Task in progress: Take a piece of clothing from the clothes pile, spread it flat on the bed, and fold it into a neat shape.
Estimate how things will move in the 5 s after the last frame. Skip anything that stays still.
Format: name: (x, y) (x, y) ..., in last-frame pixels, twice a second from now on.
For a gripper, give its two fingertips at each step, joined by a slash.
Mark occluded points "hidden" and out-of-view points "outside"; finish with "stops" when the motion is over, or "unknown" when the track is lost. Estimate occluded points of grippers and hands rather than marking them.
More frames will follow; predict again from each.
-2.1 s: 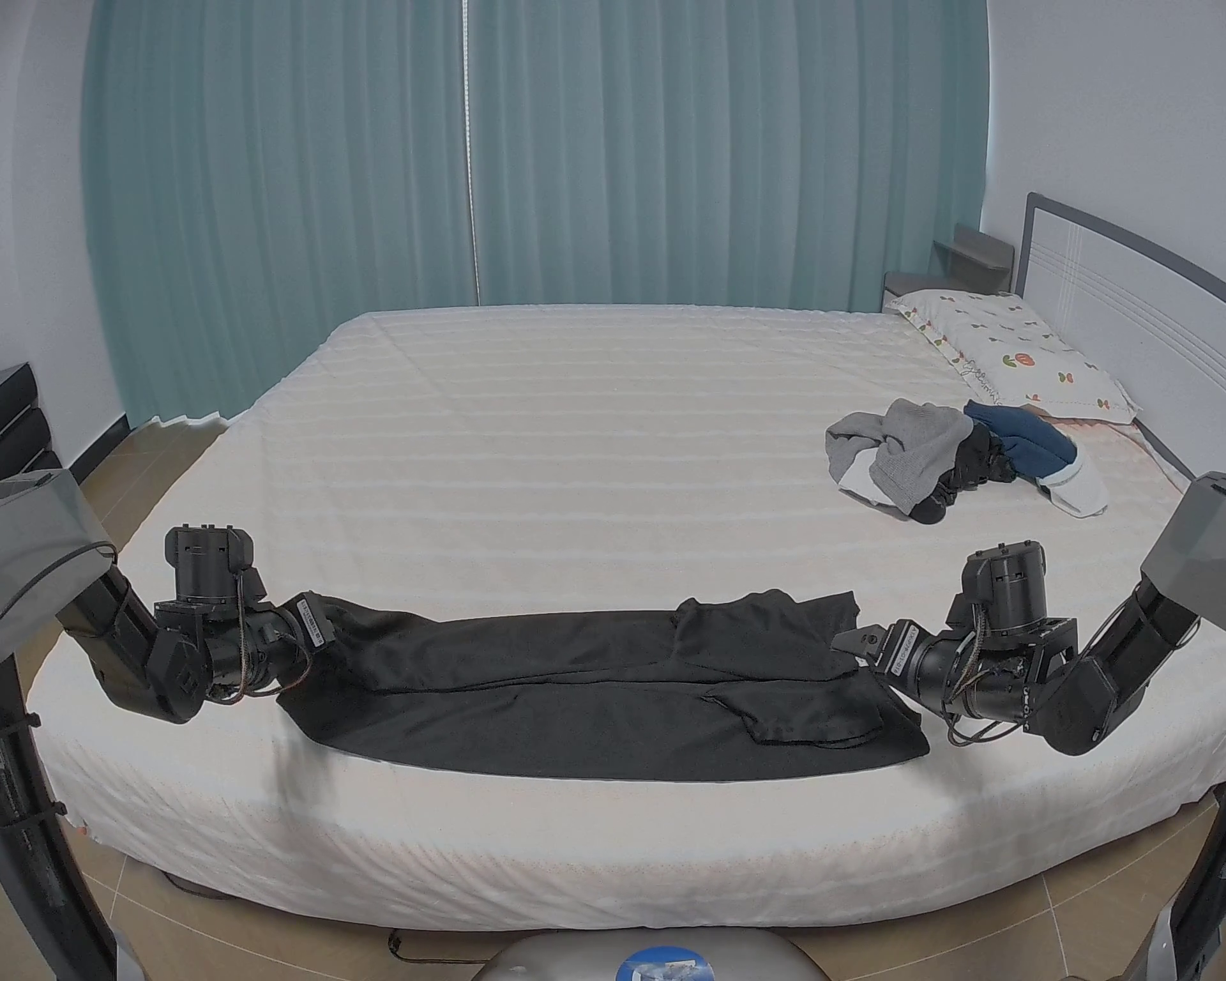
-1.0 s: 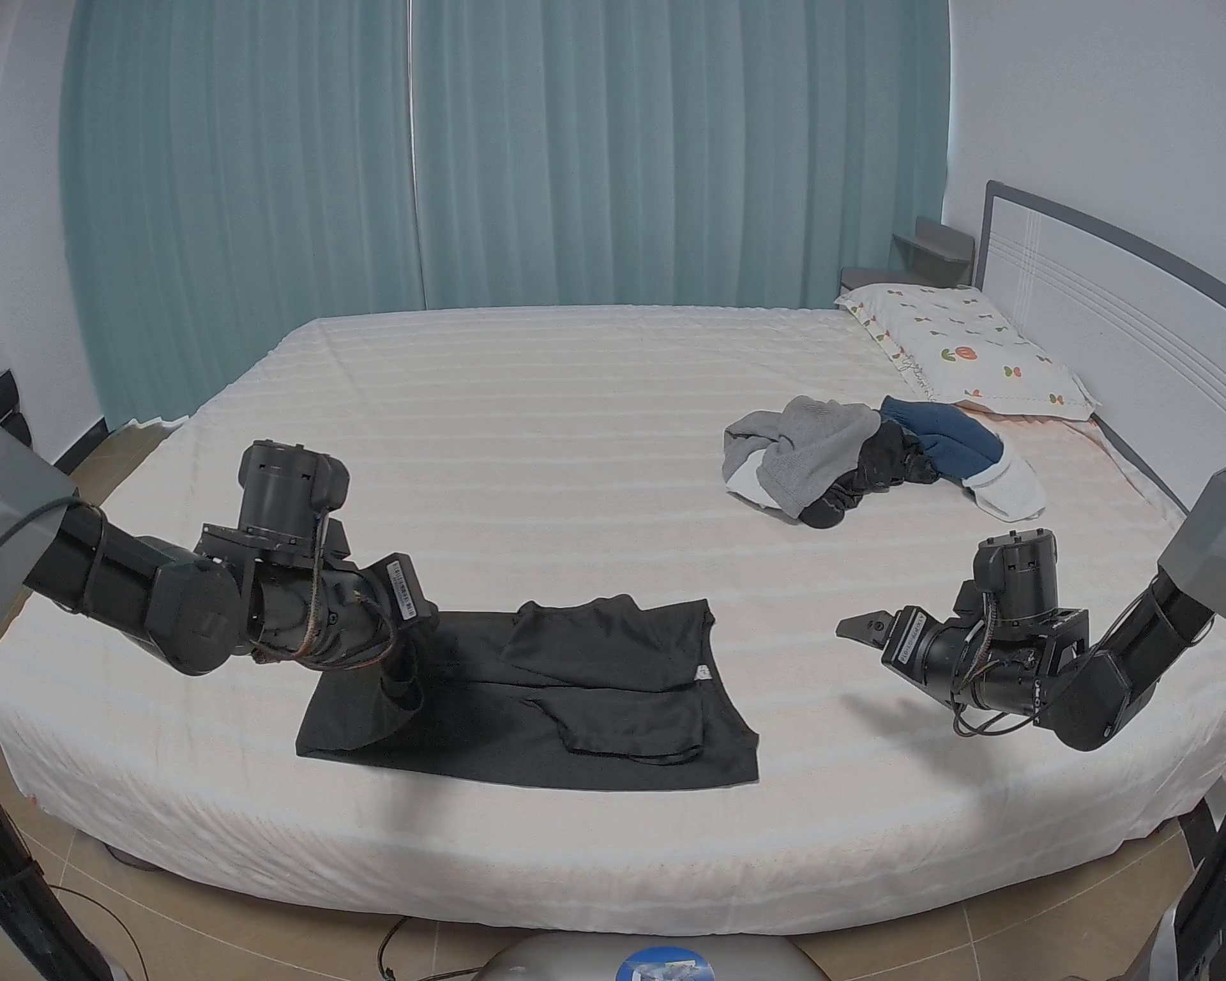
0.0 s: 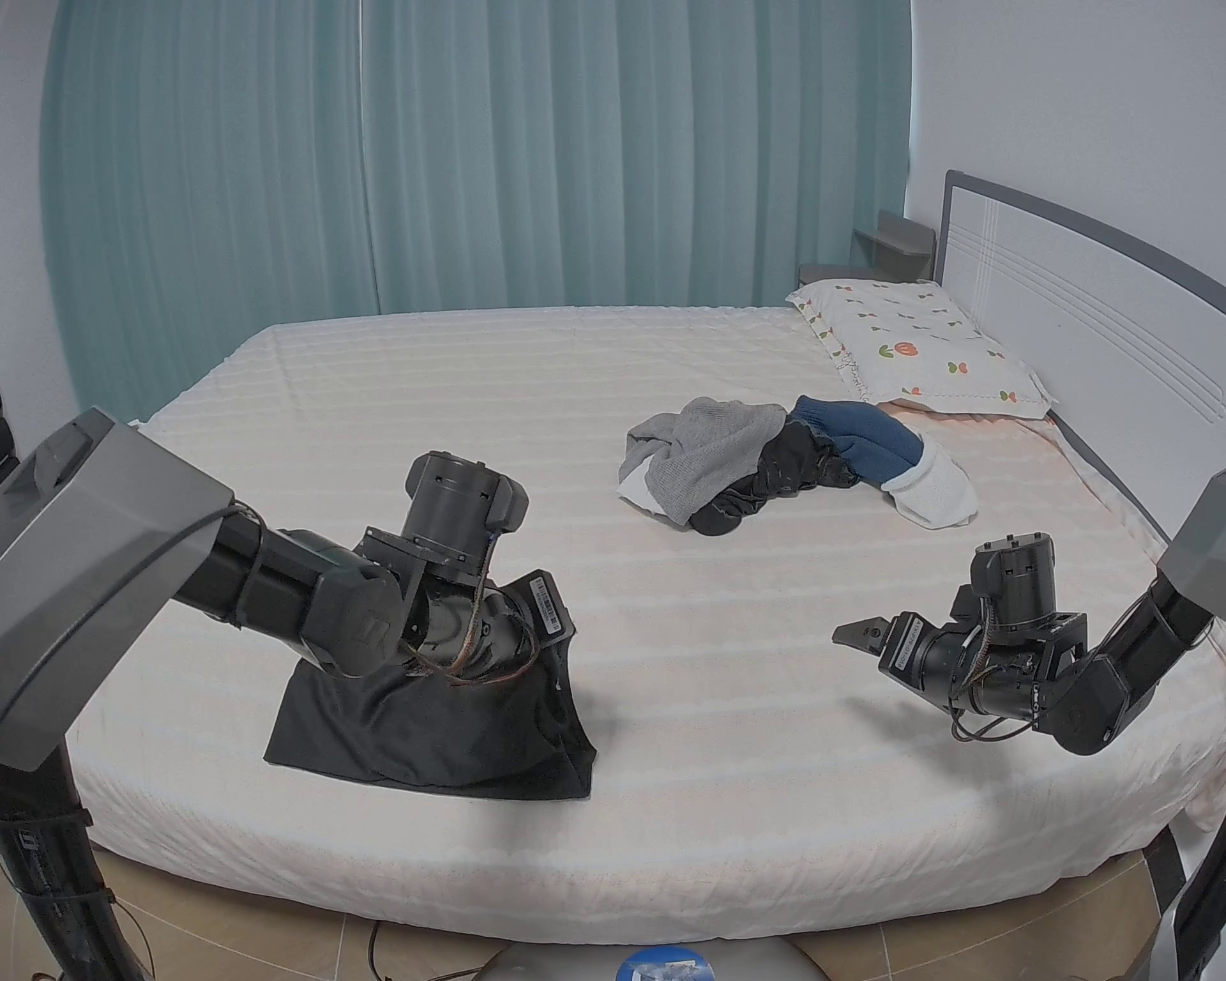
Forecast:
black shirt: (437, 709) (448, 713) (459, 712) (513, 710) (575, 709) (627, 712) (671, 715) (686, 717) stops
robot's left gripper: (524, 644)/(558, 628) (475, 668)/(566, 621) (401, 699)/(465, 631) (352, 703)/(397, 626) (353, 702)/(397, 626) (358, 714)/(402, 640) (361, 721)/(406, 649) stops
robot's right gripper: (843, 625)/(907, 668) (841, 629)/(905, 671) (830, 640)/(896, 681) (826, 643)/(892, 683) (822, 637)/(888, 678) (796, 632)/(861, 676) (788, 634)/(854, 675) (776, 640)/(846, 673) (807, 621)/(811, 622) (824, 599)/(830, 602) (815, 611)/(874, 650)

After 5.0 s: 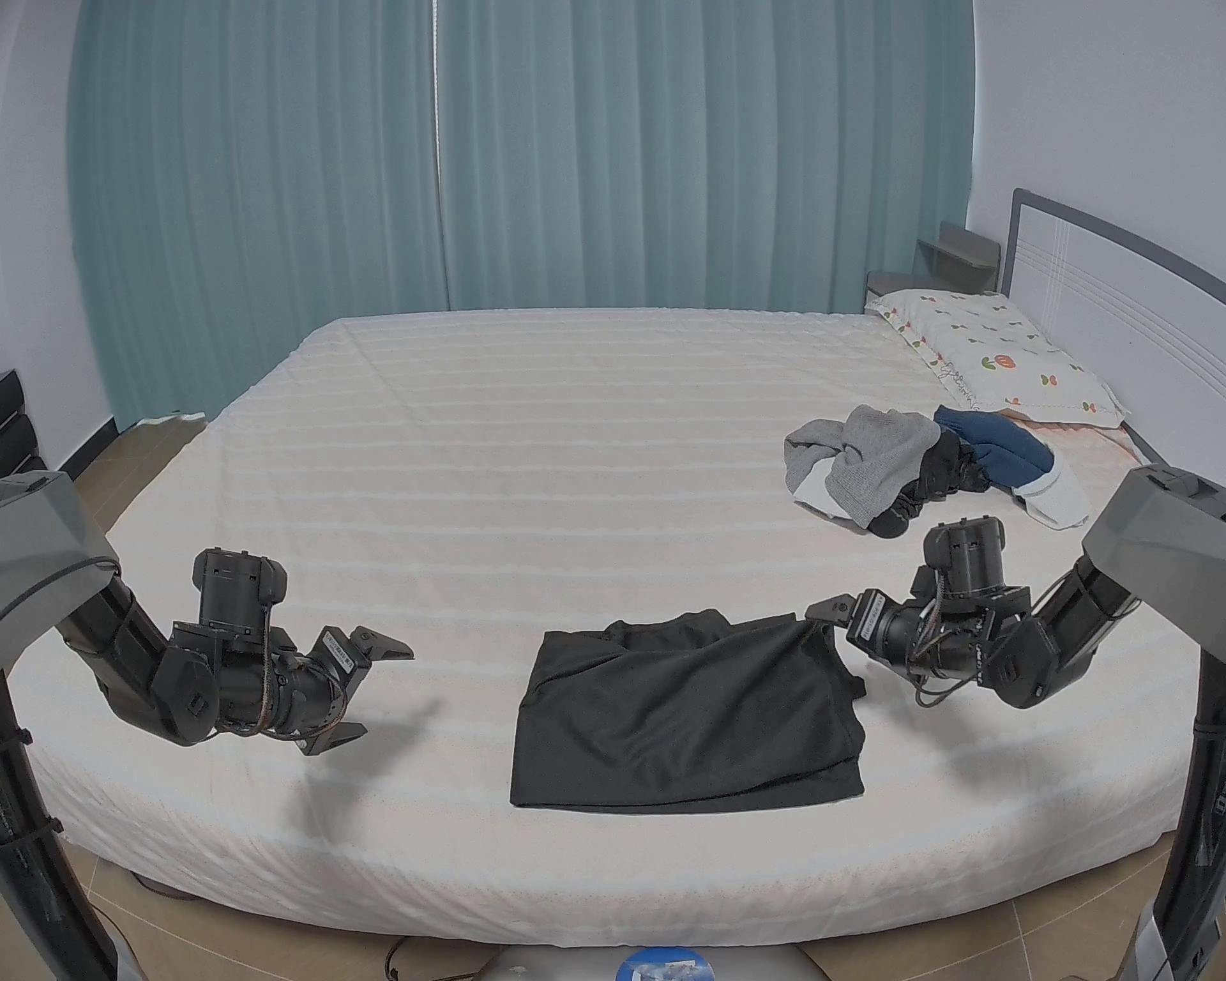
black shirt: (690, 717) (690, 717) (691, 717) (693, 717) (693, 717) (646, 718) (628, 737) stops
robot's left gripper: (363, 728)/(408, 656) (365, 732)/(410, 661) (366, 735)/(411, 664) (367, 736)/(412, 665) (378, 738)/(426, 667) (383, 737)/(432, 667) (385, 733)/(431, 660) (418, 687)/(471, 617) (459, 678)/(514, 615) (481, 653)/(486, 648) (467, 653)/(470, 649)
robot's right gripper: (815, 611)/(874, 650) (828, 697)/(883, 724) (858, 731)/(861, 732) (870, 742)/(873, 744) (849, 709)/(906, 731) (852, 676)/(906, 709) (847, 672)/(900, 708) (823, 664)/(873, 707) (819, 658)/(870, 700) (821, 658)/(872, 700) (806, 644)/(857, 685)

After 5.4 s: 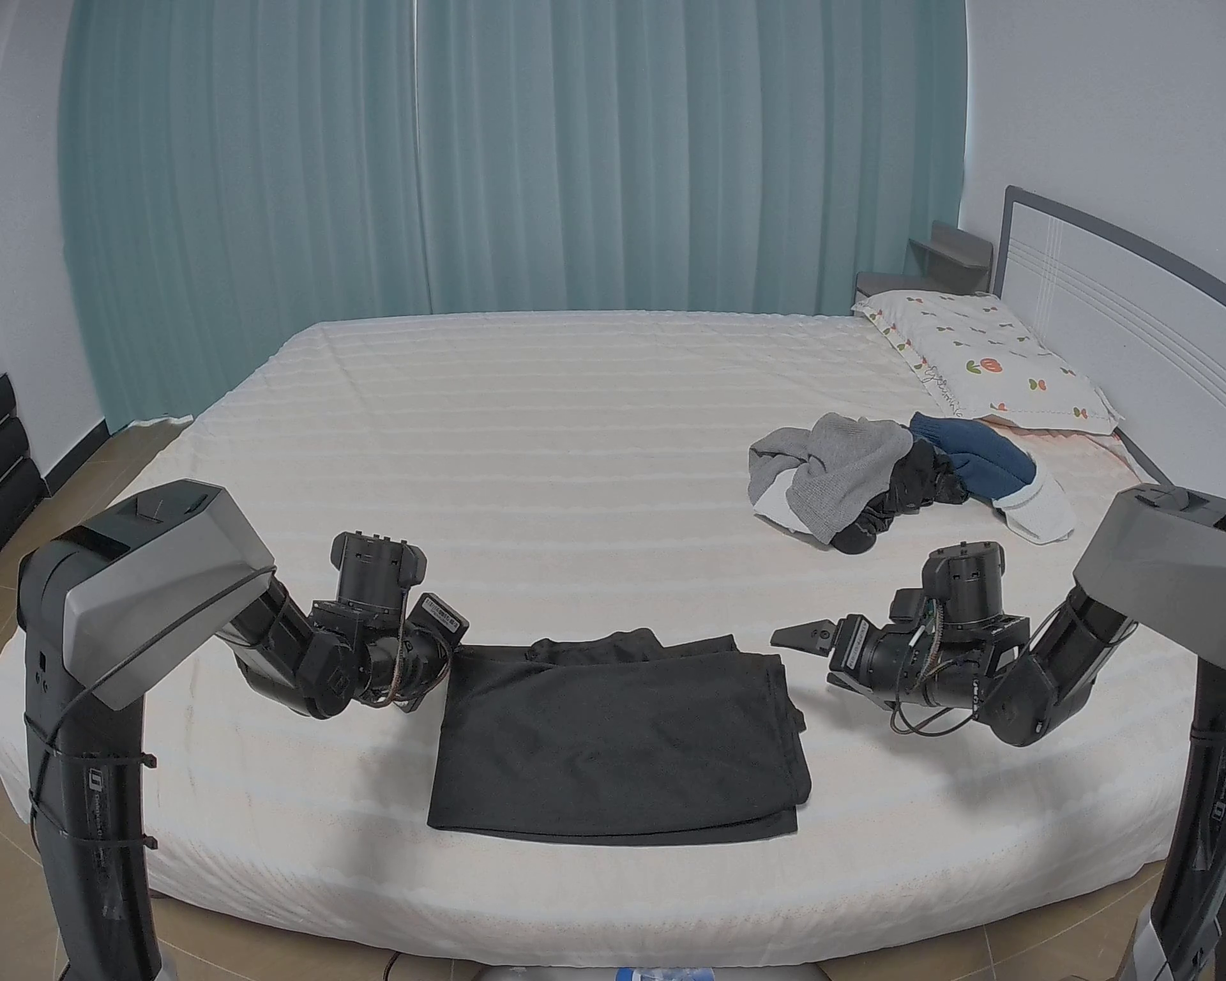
robot's left gripper: (450, 649)/(453, 645) (448, 651)/(451, 648) (446, 650)/(449, 646) (441, 650)/(444, 646) (436, 662)/(450, 640) (418, 686)/(462, 616) stops
robot's right gripper: (774, 628)/(828, 667) (744, 646)/(787, 672) (769, 625)/(772, 627) (781, 625)/(784, 627) (767, 622)/(786, 634) (769, 667)/(830, 698) (762, 740)/(821, 761) (798, 764)/(802, 765) (806, 770)/(810, 771) (789, 761)/(834, 777) (768, 652)/(819, 694)

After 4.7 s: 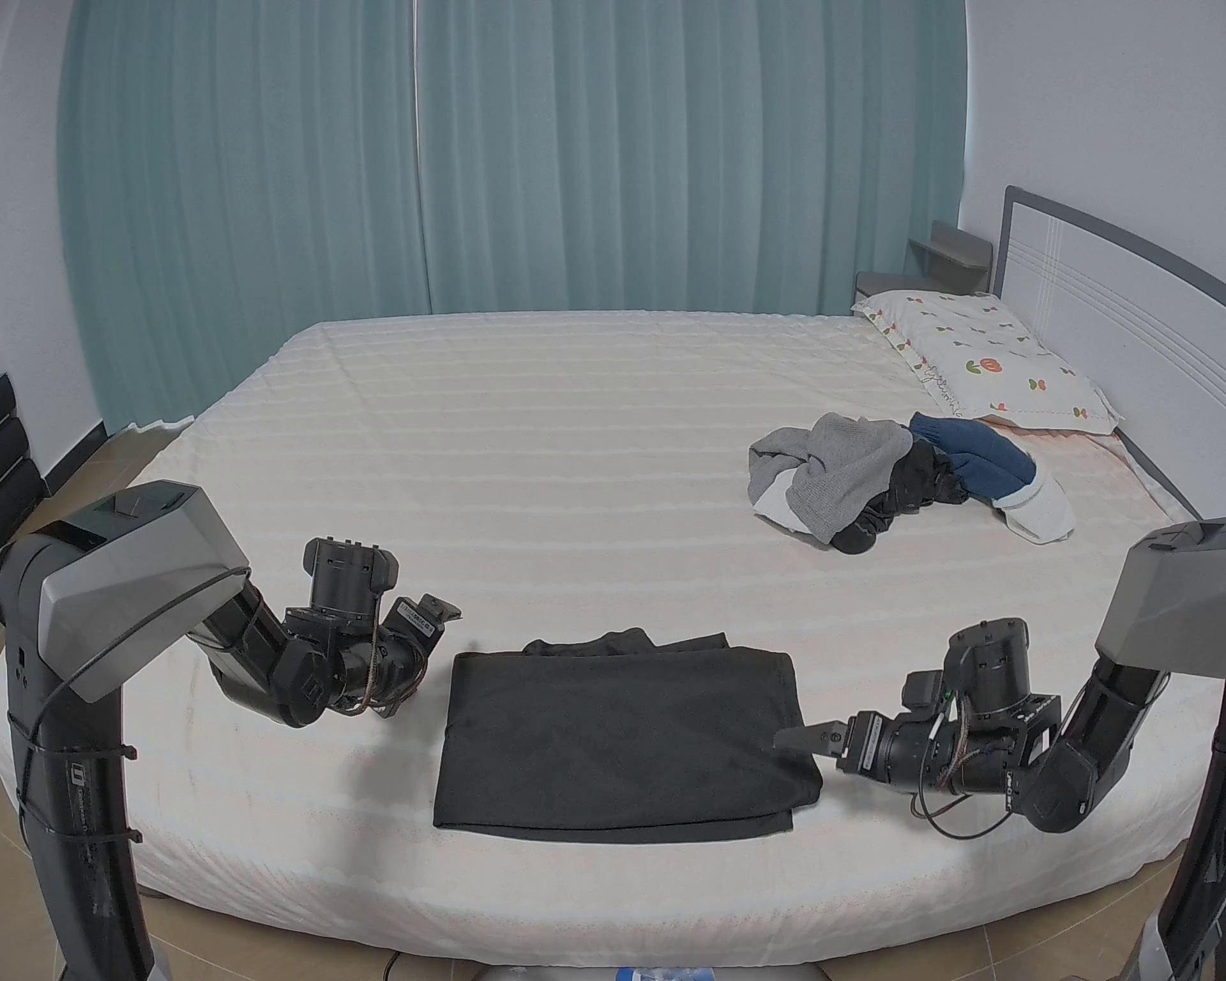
robot's left gripper: (409, 686)/(453, 616) (410, 686)/(453, 616) (414, 690)/(460, 621) (437, 698)/(491, 635) (464, 665)/(467, 661) (454, 662)/(457, 659) (450, 677)/(467, 657) (415, 691)/(464, 625) (406, 687)/(452, 620) stops
robot's right gripper: (780, 720)/(839, 746) (764, 631)/(814, 677) (782, 647)/(786, 651) (787, 645)/(789, 648) (788, 640)/(791, 643) (793, 632)/(795, 634) (773, 611)/(812, 650) (783, 709)/(835, 742) (784, 769)/(816, 782) (808, 791)/(811, 792) (816, 798)/(819, 798)

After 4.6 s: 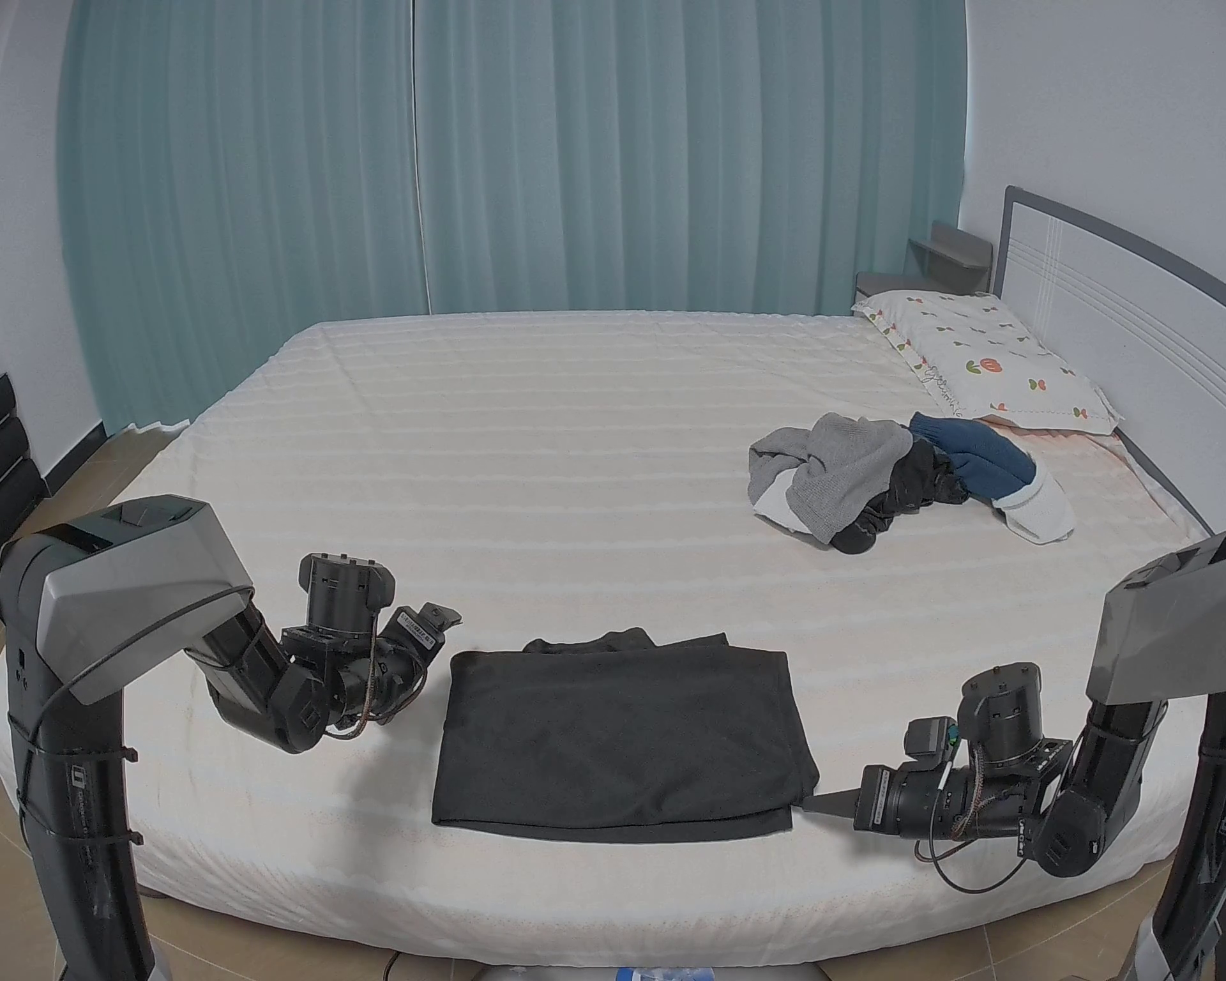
robot's left gripper: (406, 687)/(453, 620) (405, 687)/(452, 620) (415, 703)/(468, 641) (441, 742)/(509, 711) (456, 730)/(512, 705) (459, 720)/(464, 717) (459, 716)/(464, 714) (455, 718)/(461, 715) (455, 729)/(461, 726) stops
robot's right gripper: (808, 794)/(811, 795) (816, 799)/(819, 799) (805, 754)/(862, 768) (810, 737)/(867, 754) (803, 741)/(860, 756) stops

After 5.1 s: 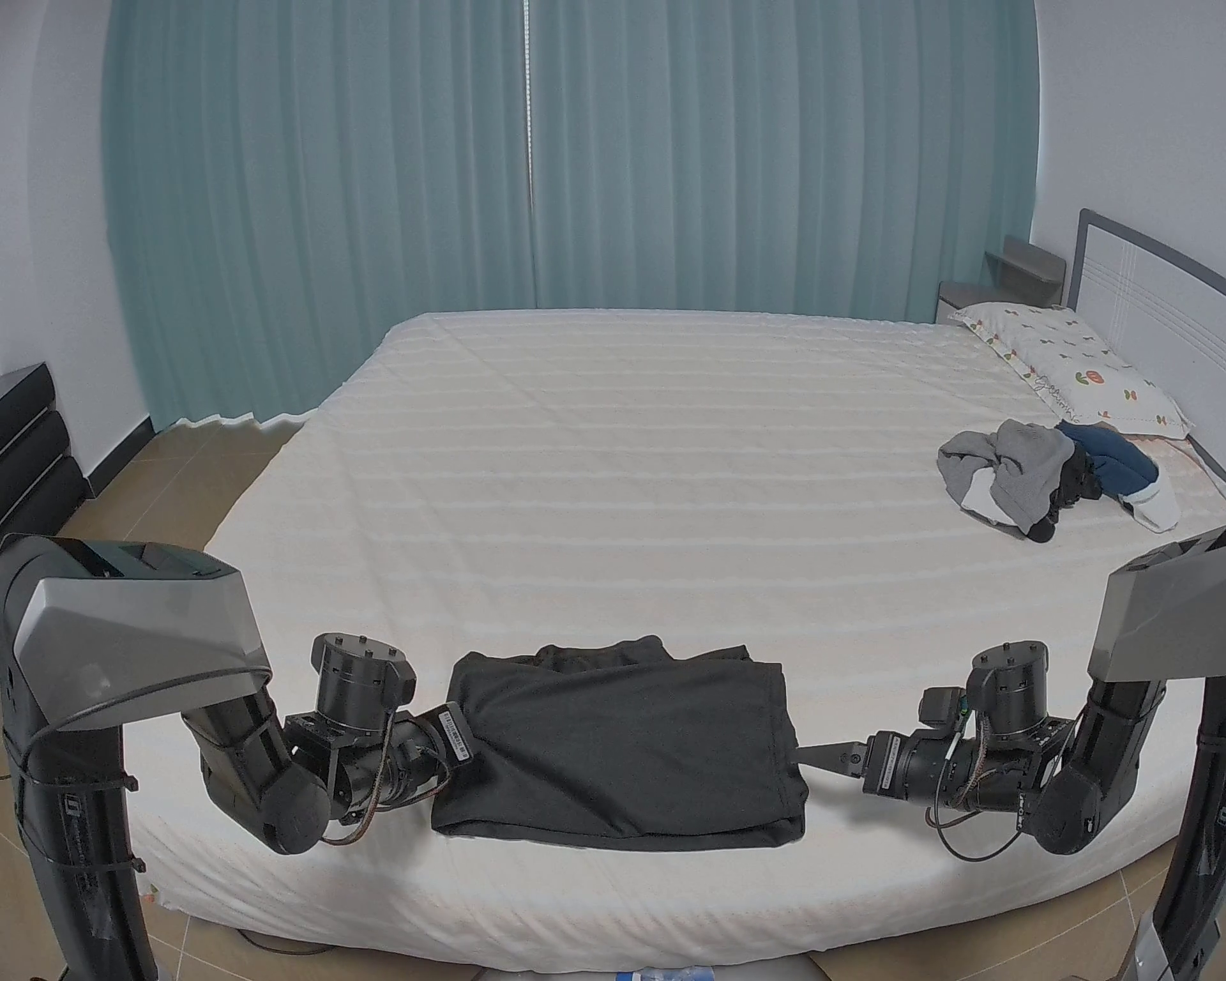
robot's left gripper: (456, 733)/(462, 730) (448, 756)/(496, 738) (409, 720)/(484, 685) (290, 619)/(364, 572) (107, 600)/(177, 564) outside/(26, 724) outside/(58, 807) (55, 819)/(135, 860) (32, 809)/(113, 840) (61, 818)/(145, 864) (60, 817)/(146, 865)
robot's right gripper: (800, 744)/(857, 760) (800, 742)/(857, 759) (821, 699)/(880, 719) (954, 626)/(1010, 653) (1103, 670)/(1147, 663) (1158, 843)/(1208, 778) (1211, 780)/outside (1183, 809)/outside (1152, 824)/(1217, 779) stops

